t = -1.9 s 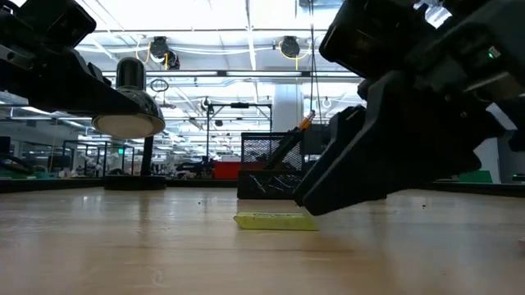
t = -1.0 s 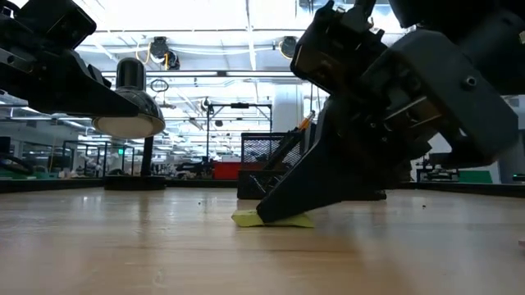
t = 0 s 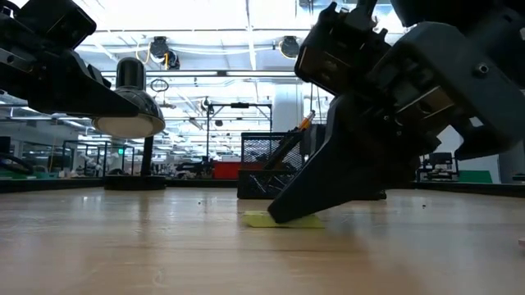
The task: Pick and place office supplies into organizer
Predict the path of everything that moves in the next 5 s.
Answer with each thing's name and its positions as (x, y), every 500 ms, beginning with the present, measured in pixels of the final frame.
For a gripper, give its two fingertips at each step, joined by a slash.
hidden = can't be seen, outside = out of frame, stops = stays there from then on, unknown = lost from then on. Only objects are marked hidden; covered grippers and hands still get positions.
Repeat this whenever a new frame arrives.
yellow eraser: (283, 220) (290, 221) (293, 222) (292, 222) (290, 198) (273, 120) (272, 122) (275, 148) (277, 168) hidden hidden
robot's right gripper: (300, 229)/(297, 226) (342, 263)/(333, 254) outside/(358, 286) (346, 269)/(342, 264) (303, 192)/(299, 189) (275, 107)/(275, 105) (271, 128)/(271, 125) (269, 143)/(270, 141) (283, 167)/(284, 164) (282, 155)/(285, 151) (323, 83)/(315, 90)

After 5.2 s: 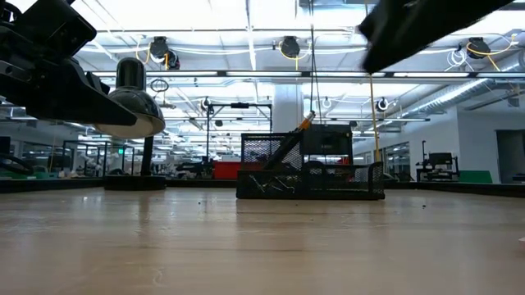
pink sticky note pad: (523, 243) (523, 243) (523, 243) (520, 241) (495, 230) (419, 218) (389, 212) (383, 211) (381, 211) (380, 210) (377, 210)
robot's left gripper: (136, 119)/(135, 119) (136, 119)/(135, 119) (135, 121)/(134, 121) (135, 122)/(134, 122) (135, 122)/(134, 121) (135, 122)/(134, 121) (135, 122)/(134, 121) (135, 123)/(134, 122) (131, 125)/(130, 124) (138, 127)/(137, 126) (160, 118)/(159, 117)
robot's right gripper: (385, 55)/(361, 71) outside outside outside outside (473, 271)/(473, 271) (431, 242)/(429, 241) (433, 166)/(388, 160) (430, 191)/(384, 164) (412, 213)/(379, 176) (404, 210)/(381, 184)

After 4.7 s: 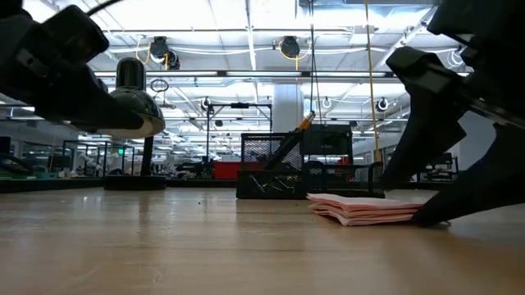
pink sticky note pad: (378, 210) (376, 210) (376, 210) (365, 208) (354, 206) (353, 206) (353, 206) (359, 194) (361, 189) (364, 183) (375, 165)
robot's left gripper: (142, 123)/(142, 123) (194, 127)/(194, 126) (272, 188)/(272, 188) (297, 200)/(298, 200) (295, 206)/(296, 206) (272, 199)/(273, 200) (290, 196)/(291, 196) (314, 216)/(315, 216) (312, 222)/(313, 222) (310, 223)/(311, 224) (304, 229)/(305, 229)
robot's right gripper: (405, 210)/(381, 183) (404, 210)/(381, 184) (402, 209)/(380, 183) (402, 217)/(381, 191) (384, 215)/(368, 191) (388, 217)/(371, 193) (384, 214)/(368, 190) (372, 208)/(359, 186) (366, 205)/(355, 183) (369, 196)/(365, 188) (367, 150)/(366, 148)

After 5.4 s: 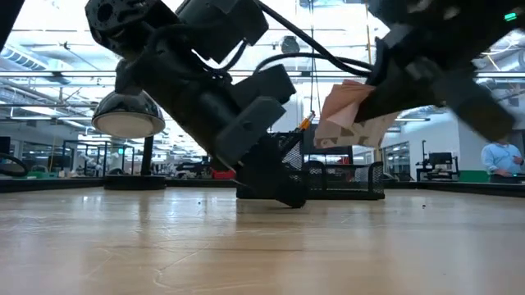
pink sticky note pad: (357, 116) (343, 141) (340, 171) (345, 180) (353, 189) (353, 190) (353, 190) (353, 190) (353, 190) (351, 190) (347, 190)
robot's left gripper: (276, 237)/(277, 238) (246, 209)/(246, 210) (242, 206)/(242, 207) (243, 205)/(243, 206) (243, 206)/(243, 207) (244, 205)/(244, 206) (244, 205)/(244, 206) (244, 202)/(244, 204) (233, 112)/(232, 112) (199, 58)/(198, 57) (186, 66)/(184, 66)
robot's right gripper: (350, 111)/(350, 110) (335, 126)/(335, 125) (335, 168)/(335, 167) (345, 193)/(340, 183) (342, 154)/(337, 149) (348, 169)/(347, 169) (351, 185)/(351, 185) (337, 126)/(337, 126) (373, 157)/(373, 158) (376, 183)/(376, 183) (365, 182)/(365, 182)

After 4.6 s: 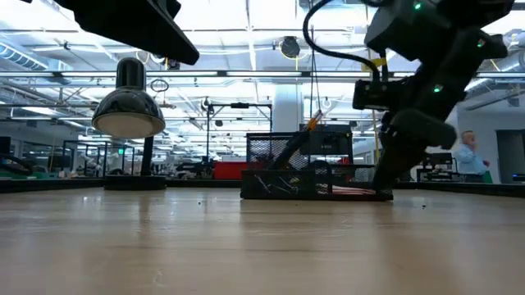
red-handled scissors: hidden hidden hidden hidden hidden hidden hidden hidden hidden (75, 128) (170, 77)
robot's left gripper: (197, 58)/(196, 58) (180, 69)/(178, 69) (19, 116)/(15, 115) outside outside outside outside outside outside (129, 94)/(129, 94) outside
robot's right gripper: (373, 183)/(373, 183) (362, 181)/(362, 181) (300, 84)/(300, 84) (305, 31)/(303, 35) (312, 26)/(305, 39) (311, 23)/(304, 37) (310, 21)/(304, 36) (310, 21)/(304, 35) (310, 21)/(304, 35) (312, 19)/(306, 33) (336, 22)/(328, 38)

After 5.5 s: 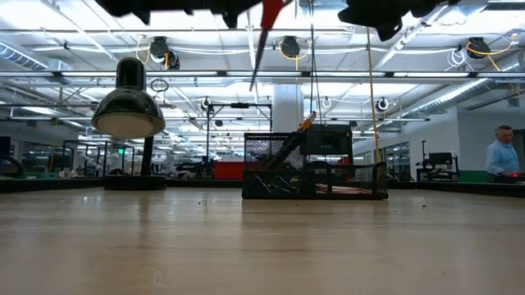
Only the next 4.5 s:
red-handled scissors: (266, 26) (279, 65) (286, 89) (287, 118) (287, 133) (287, 137) stops
robot's left gripper: outside (295, 47)/(295, 46) (297, 66)/(297, 66) (302, 102)/(303, 101) (300, 115)/(300, 115) (300, 116)/(301, 115) (297, 121)/(302, 119) (265, 76)/(265, 72) (189, 26)/(189, 26) (172, 17)/(172, 17)
robot's right gripper: (346, 4)/(340, 18) (345, 4)/(340, 17) (343, 7)/(338, 19) (343, 7)/(338, 19) (343, 7)/(338, 19) (344, 6)/(338, 19) (344, 6)/(338, 19) (348, 16)/(342, 27) (357, 27)/(357, 28) (387, 44)/(387, 44)

